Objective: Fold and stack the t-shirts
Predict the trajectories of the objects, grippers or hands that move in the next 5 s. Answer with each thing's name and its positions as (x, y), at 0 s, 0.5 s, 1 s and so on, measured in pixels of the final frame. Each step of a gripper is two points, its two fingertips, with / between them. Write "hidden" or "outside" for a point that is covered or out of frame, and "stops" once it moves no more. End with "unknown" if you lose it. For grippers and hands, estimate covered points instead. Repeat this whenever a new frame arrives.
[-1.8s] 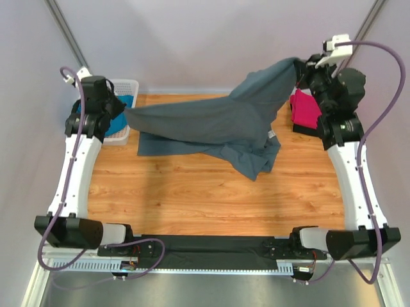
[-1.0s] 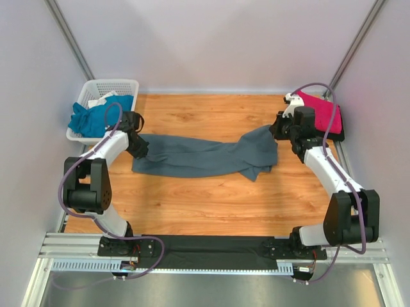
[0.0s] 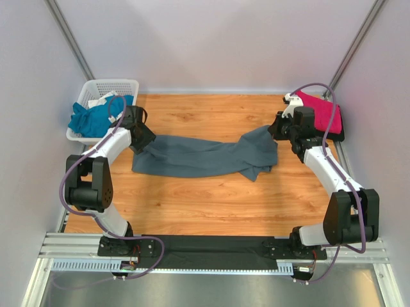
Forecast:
grey-blue t-shirt: (210, 155) (210, 155) (210, 155) (211, 142) (219, 124) (215, 125) (221, 133) (222, 152) (211, 161) (205, 162) (208, 148)
robot's left gripper: (143, 150)/(152, 141) (144, 149)/(151, 142) (148, 147)/(148, 147) (140, 130)/(140, 130) (110, 102)/(110, 102) (94, 70)/(94, 70) (60, 87)/(60, 87) (42, 110)/(42, 110) (65, 87)/(65, 87) (126, 98)/(126, 98) (141, 92)/(141, 92)
robot's right gripper: (269, 128)/(269, 128) (268, 130)/(268, 130) (269, 131)/(269, 131) (277, 109)/(277, 109) (314, 71)/(314, 71) (349, 60)/(349, 60) (381, 73)/(381, 73) outside (374, 66)/(374, 66) (306, 86)/(306, 86) (293, 75)/(293, 75)

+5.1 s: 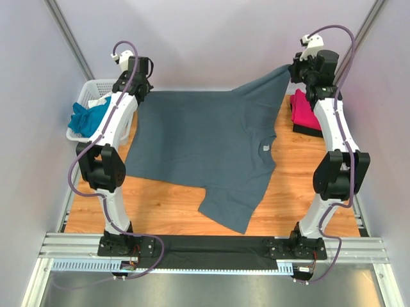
grey-blue t-shirt: (209, 145) (208, 145) (208, 147) (208, 147) (208, 147) (208, 150) (208, 152) (207, 157) (206, 160) stops
robot's left gripper: (141, 89)/(141, 89) (145, 92)/(145, 92) (147, 94)/(147, 94) (151, 91)/(151, 91) (152, 90)/(152, 90) (152, 96)/(152, 96) (150, 97)/(150, 97) (149, 104)/(149, 104) (148, 110)/(148, 110) (147, 113)/(147, 113) (148, 115)/(148, 115)
robot's right gripper: (291, 68)/(291, 68) (284, 68)/(284, 68) (273, 75)/(273, 75) (274, 72)/(274, 72) (274, 73)/(274, 73) (278, 86)/(278, 86) (279, 95)/(279, 95) (277, 111)/(277, 111) (276, 123)/(276, 123) (270, 132)/(270, 132) (269, 133)/(269, 133)

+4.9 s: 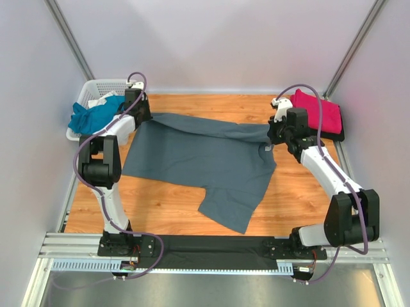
grey-blue t-shirt: (206, 161) (206, 161) (205, 161) (205, 161) (205, 161) (205, 161) (204, 162) (204, 162) (207, 161) (216, 160) (219, 160)
robot's left gripper: (148, 115)/(148, 115) (148, 112)/(148, 112) (147, 113)/(147, 113) (146, 114)/(146, 114) (145, 115)/(145, 115) (144, 115)/(144, 115) (140, 119)/(154, 117) (168, 111)/(182, 110) (173, 142)/(184, 139) (182, 166)/(192, 164) (184, 159)/(195, 158)
robot's right gripper: (268, 134)/(268, 134) (267, 133)/(267, 133) (261, 141)/(261, 141) (257, 150)/(257, 150) (253, 157)/(253, 157) (249, 167)/(249, 167) (245, 163)/(263, 158) (244, 142)/(261, 146) (251, 147)/(263, 152) (259, 134)/(270, 138) (258, 133)/(270, 136)

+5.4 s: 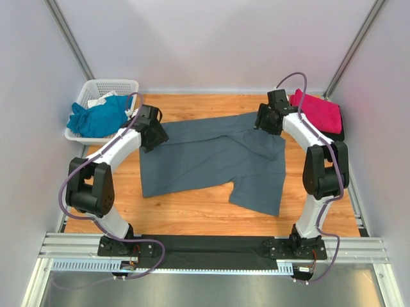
robot's left gripper: (154, 148)/(166, 141) (140, 147)/(147, 135) (141, 148)/(146, 140) (140, 138)/(140, 138) (142, 138)/(142, 138) (141, 142)/(141, 142) (136, 146)/(144, 142) (141, 131)/(147, 128) (142, 135)/(147, 133) (144, 135)/(147, 134) (146, 135)/(146, 135)
robot's right gripper: (256, 129)/(269, 132) (254, 132)/(266, 136) (254, 134)/(267, 137) (255, 136)/(268, 139) (255, 139)/(268, 142) (258, 146)/(269, 148) (261, 147)/(272, 149) (265, 147)/(275, 150) stops

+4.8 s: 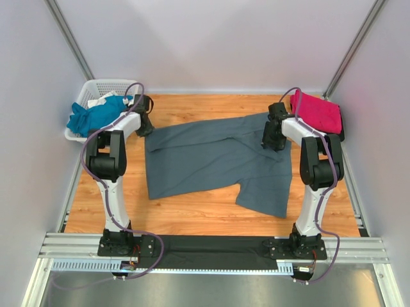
robot's left gripper: (145, 135)/(147, 134) (146, 135)/(146, 135) (145, 139)/(148, 137) (147, 138)/(147, 138) (145, 136)/(145, 136) (146, 143)/(150, 141) (146, 144)/(151, 142) (149, 145)/(149, 145) (146, 144)/(146, 144) (144, 139)/(144, 139) (141, 141)/(145, 140)

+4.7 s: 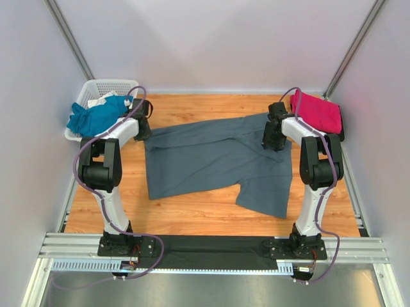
robot's left gripper: (143, 139)/(143, 139) (140, 142)/(149, 139) (150, 161)/(158, 155) (150, 152)/(157, 145) (151, 152)/(156, 145) (148, 153)/(151, 148) (145, 151)/(145, 151) (146, 142)/(148, 140) (147, 147)/(149, 146) (148, 147)/(148, 147) (146, 144)/(146, 144)

